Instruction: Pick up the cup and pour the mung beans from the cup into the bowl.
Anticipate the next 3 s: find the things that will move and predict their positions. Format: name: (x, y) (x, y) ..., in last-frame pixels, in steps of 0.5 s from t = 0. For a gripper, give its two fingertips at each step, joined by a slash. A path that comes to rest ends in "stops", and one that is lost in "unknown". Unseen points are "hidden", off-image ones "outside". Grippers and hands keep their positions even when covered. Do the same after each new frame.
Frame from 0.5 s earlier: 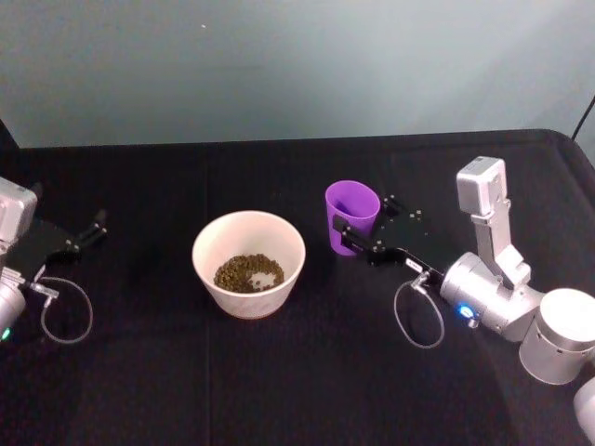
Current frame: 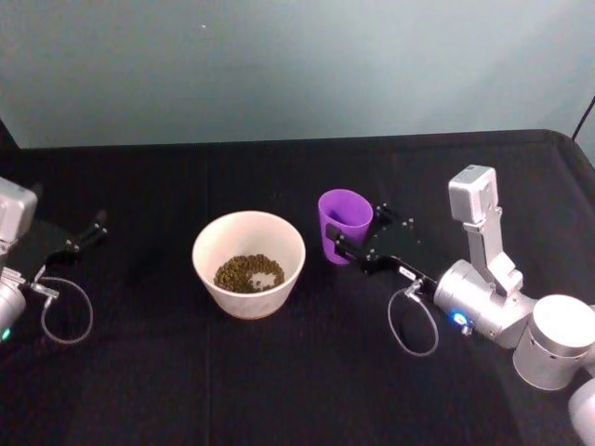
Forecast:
purple plastic cup: (345, 224) (342, 231) (339, 238) stops
robot's right gripper: (330, 233)/(358, 210) (326, 245)/(354, 221) (326, 247)/(353, 222) (322, 252)/(359, 218) (324, 238)/(363, 205) (366, 178)/(417, 151) (419, 168)/(477, 153)

